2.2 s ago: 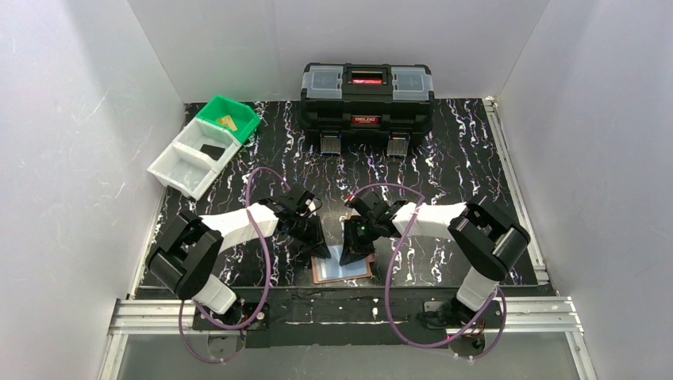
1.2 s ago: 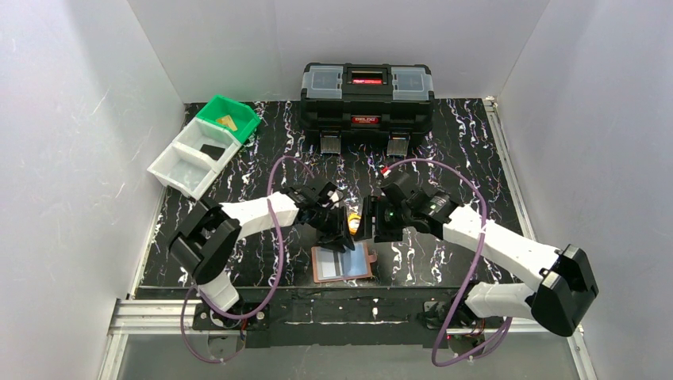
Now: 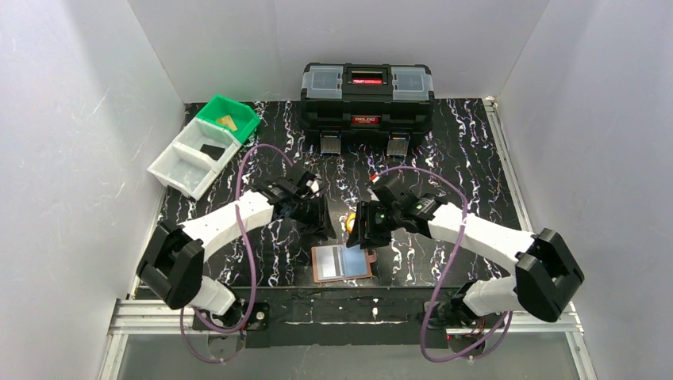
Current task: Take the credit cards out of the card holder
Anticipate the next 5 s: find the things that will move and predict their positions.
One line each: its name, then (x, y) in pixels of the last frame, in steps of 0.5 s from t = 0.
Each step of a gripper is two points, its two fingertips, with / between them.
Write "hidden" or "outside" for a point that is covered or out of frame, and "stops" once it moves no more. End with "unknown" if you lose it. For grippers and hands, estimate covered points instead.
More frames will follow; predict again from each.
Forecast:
left gripper: (324, 239)/(336, 237) (313, 258)/(319, 256) (316, 263)/(321, 261) (320, 266)/(325, 263) stops
right gripper: (347, 246)/(362, 248) (338, 260)/(352, 260) (334, 265)/(348, 265) (333, 266)/(346, 266) (337, 265)/(348, 267) (340, 262)/(346, 265) stops

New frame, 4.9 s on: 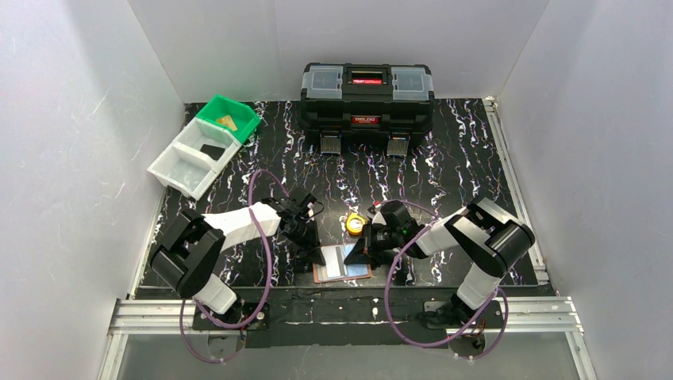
white card with black stripe: (334, 262) (334, 262) (334, 262) (334, 262) (334, 262) (338, 261) (344, 260) (350, 258) (350, 247) (345, 234) (339, 225)
left gripper: (322, 266)/(326, 263) (322, 266)/(326, 263) (322, 266)/(326, 263) (322, 266)/(326, 263) (322, 266)/(326, 263) (322, 266)/(326, 263) (321, 266)/(325, 263) (315, 261)/(319, 259) (318, 237)/(336, 231) (324, 235)/(342, 223) (331, 221)/(345, 211)
right gripper: (344, 261)/(348, 263) (344, 261)/(348, 263) (343, 261)/(347, 263) (342, 261)/(346, 263) (342, 262)/(346, 264) (346, 260)/(350, 262) (354, 259)/(358, 261) (360, 258)/(363, 260) (356, 244)/(359, 246) (352, 231)/(356, 233) (349, 220)/(353, 224)

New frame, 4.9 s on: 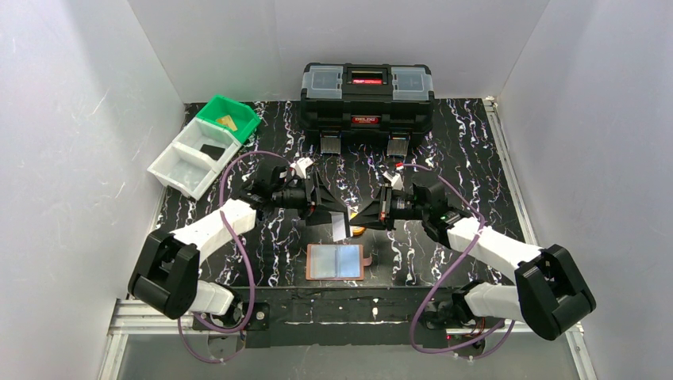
white card with black stripe: (340, 226) (337, 224) hidden hidden hidden hidden hidden hidden (189, 173) stops
left gripper: (330, 222)/(346, 211) (335, 218)/(342, 213) (288, 196)/(294, 192) (220, 165)/(227, 161) (193, 160)/(199, 156) (180, 158)/(186, 154) (175, 155)/(184, 149) (203, 167)/(218, 154) (251, 217)/(271, 205) (271, 245)/(293, 236) (276, 250)/(297, 243)
right gripper: (349, 222)/(352, 224) (348, 216)/(356, 226) (353, 219)/(366, 231) (360, 226)/(380, 237) (361, 229)/(381, 237) (359, 229)/(380, 237) (359, 229)/(380, 237) (361, 230)/(382, 238) (353, 243)/(374, 250) (328, 254)/(350, 256) (319, 260)/(342, 259)

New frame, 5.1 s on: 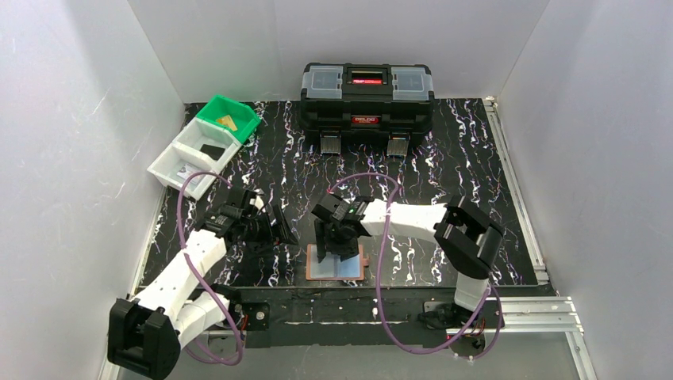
left gripper: (277, 251)/(298, 244) (281, 252)/(300, 246) (294, 255)/(310, 249) (310, 254)/(322, 251) (322, 260)/(330, 259) (330, 258)/(340, 257) (345, 257)/(361, 253) (344, 252)/(363, 247) (321, 249)/(339, 244) (309, 251)/(323, 249) (314, 255)/(325, 253)
right gripper: (319, 261)/(342, 259) (325, 264)/(339, 262) (333, 265)/(338, 263) (333, 265)/(339, 263) (336, 262)/(343, 261) (349, 250)/(362, 249) (363, 248)/(377, 250) (365, 246)/(379, 248) (347, 252)/(362, 252) (334, 260)/(348, 259) (337, 261)/(344, 259)

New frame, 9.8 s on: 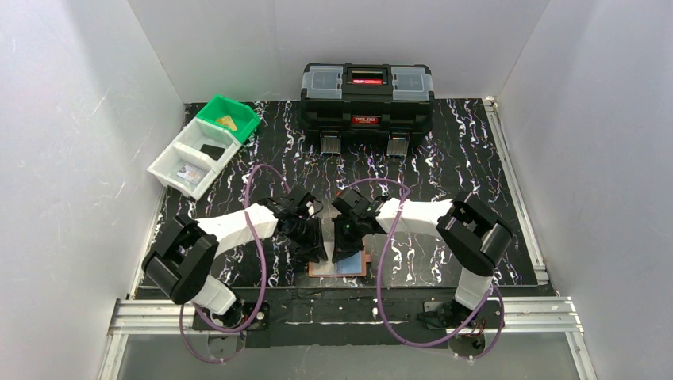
brown card holder: (338, 259) (338, 259) (339, 258) (345, 254) (353, 252) (354, 251) (354, 251) (354, 251) (354, 251) (353, 252) (351, 256)
left gripper: (319, 262)/(328, 259) (323, 263)/(330, 261) (327, 261)/(334, 260) (338, 257)/(344, 255) (349, 253)/(359, 250) (361, 249)/(376, 246) (360, 234)/(379, 232) (326, 243)/(339, 242) (319, 252)/(327, 250) (327, 257)/(333, 255) (324, 263)/(330, 261)
right gripper: (332, 262)/(336, 261) (334, 260)/(339, 258) (340, 252)/(347, 252) (353, 248)/(360, 248) (365, 249)/(373, 249) (378, 248)/(386, 250) (382, 247)/(391, 250) (359, 244)/(369, 245) (346, 249)/(356, 249) (340, 257)/(350, 256) (339, 263)/(349, 262)

